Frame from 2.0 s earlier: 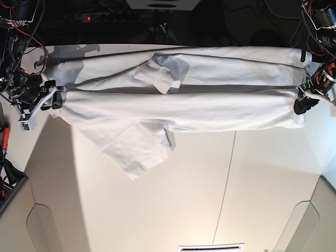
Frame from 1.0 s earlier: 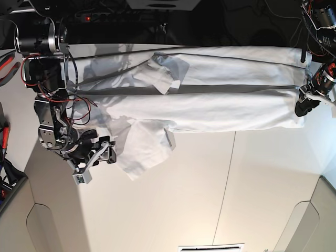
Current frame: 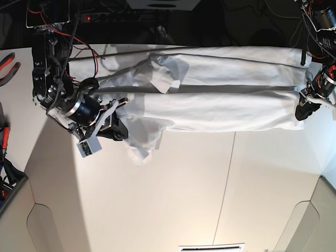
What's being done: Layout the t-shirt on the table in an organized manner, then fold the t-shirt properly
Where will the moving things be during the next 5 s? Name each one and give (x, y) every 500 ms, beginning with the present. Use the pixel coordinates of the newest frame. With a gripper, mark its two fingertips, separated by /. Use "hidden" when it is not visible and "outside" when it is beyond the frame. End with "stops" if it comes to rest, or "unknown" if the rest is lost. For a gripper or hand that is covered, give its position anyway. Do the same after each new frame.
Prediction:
robot's left gripper: (304, 112)/(299, 115) (304, 112)/(299, 115) (303, 112)/(298, 115) (303, 112)/(298, 115) (303, 113)/(298, 116) (308, 124)/(304, 128) (283, 149)/(283, 151) (166, 123)/(166, 122) (166, 112)/(165, 112) (179, 118)/(178, 118) (176, 143)/(168, 138)
robot's right gripper: (122, 143)/(121, 143) (144, 117)/(143, 117) (157, 87)/(156, 87) (163, 71)/(155, 77) (146, 92)/(145, 92) (103, 108)/(102, 108) (104, 103)/(104, 103) (103, 103)/(103, 103) (103, 89)/(103, 89) (74, 92)/(74, 92) (44, 107)/(43, 107)

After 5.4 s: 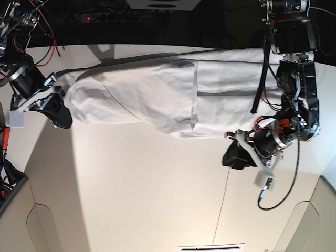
white t-shirt: (182, 94) (182, 94) (182, 94) (182, 94) (182, 94) (181, 95) (180, 95) (179, 95) (177, 95) (174, 94) (176, 104)
robot's left gripper: (237, 162)/(226, 158) (303, 136)/(294, 139) outside/(331, 101) (324, 79)/(320, 91) (311, 84)/(309, 96) (297, 88)/(294, 99) (293, 89)/(285, 97) (292, 87)/(284, 95) (288, 84)/(285, 86) (283, 93)/(283, 94) (286, 123)/(285, 123)
robot's right gripper: (68, 128)/(68, 128) (184, 106)/(184, 106) (194, 100)/(194, 100) (193, 99)/(193, 100) (195, 99)/(195, 99) (195, 99)/(195, 100) (195, 99)/(195, 100) (195, 99)/(195, 100) (195, 99)/(195, 100) (176, 127)/(176, 127) (134, 139)/(134, 139)

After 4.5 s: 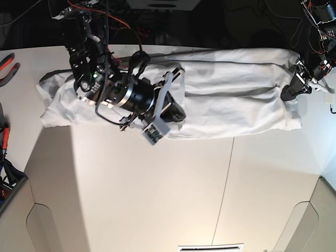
white t-shirt: (174, 94) (176, 104) (150, 102) (147, 102) (144, 102) stops
robot's left gripper: (283, 93)/(283, 94) (286, 123)/(285, 123) (202, 108)/(201, 107) (181, 108)/(179, 107) (184, 110)/(182, 109) (183, 110)/(181, 108) (179, 113)/(176, 111) (178, 112)/(175, 110) (179, 109)/(174, 107) (171, 124)/(161, 117) (237, 123)/(223, 118)
robot's right gripper: (176, 127)/(176, 127) (134, 139)/(134, 139) (136, 132)/(135, 133) (135, 135)/(134, 135) (66, 162)/(66, 162) (54, 161)/(54, 161) stops

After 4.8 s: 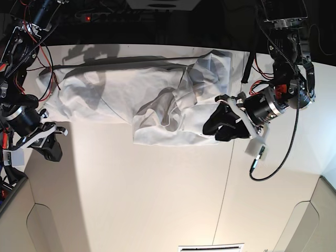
robot's left gripper: (220, 132)/(206, 126) (229, 104)/(228, 104) (193, 88)/(192, 88) (157, 83)/(157, 82) (168, 113)/(167, 113) (150, 121)/(149, 121) (146, 132)/(135, 124) (146, 132)/(136, 125) (146, 132)/(136, 125) (147, 137)/(137, 129) (147, 140)/(136, 132)
robot's right gripper: (54, 161)/(54, 161) (54, 161)/(54, 161) (54, 161)/(54, 161) (54, 161)/(54, 161) (54, 160)/(53, 160) (53, 160)/(53, 160) (19, 157)/(7, 154) (26, 122)/(20, 115) (49, 111)/(39, 107) (60, 111)/(50, 106) (56, 114)/(43, 109)

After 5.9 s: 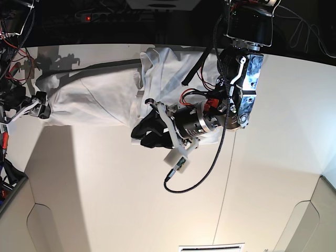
white t-shirt: (141, 97) (141, 97) (141, 97) (133, 102) (138, 109) (152, 111) (165, 106) stops
robot's left gripper: (147, 140)/(136, 132) (147, 140)/(136, 132) (180, 161)/(168, 154) (232, 119)/(231, 119) (214, 100)/(213, 100) (207, 98)/(206, 98) (207, 99)/(206, 99) (205, 107)/(204, 106) (202, 128)/(202, 127) (219, 138)/(216, 137) (255, 145)/(246, 143)
robot's right gripper: (43, 119)/(27, 115) (50, 118)/(38, 112) (48, 114)/(47, 114) (33, 131)/(32, 130) (47, 149)/(46, 149) (113, 160)/(111, 160) (177, 131)/(175, 132) (188, 114)/(187, 115) (191, 96)/(183, 101) (207, 117)/(194, 130) (184, 154)/(184, 154)

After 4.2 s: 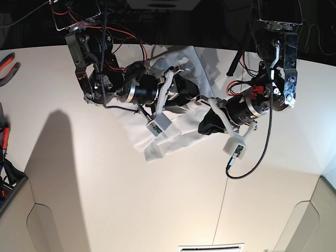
white t-shirt: (165, 104) (165, 104) (165, 104) (166, 105) (165, 113) (150, 143) (102, 151) (75, 140) (71, 138) (71, 141) (70, 144)
robot's left gripper: (202, 128)/(202, 128) (239, 144)/(230, 142) (255, 138)/(246, 136) (255, 137)/(246, 136) (255, 138)/(246, 136) (255, 138)/(246, 136) (254, 141)/(245, 140) stops
robot's right gripper: (196, 100)/(188, 106) (202, 118)/(183, 135) (173, 161)/(173, 161) (159, 127)/(159, 127) (162, 117)/(162, 118) (140, 138)/(139, 138) (77, 139)/(77, 139) (54, 167)/(53, 167) (75, 174)/(75, 174) (67, 151)/(66, 151) (66, 131)/(66, 131)

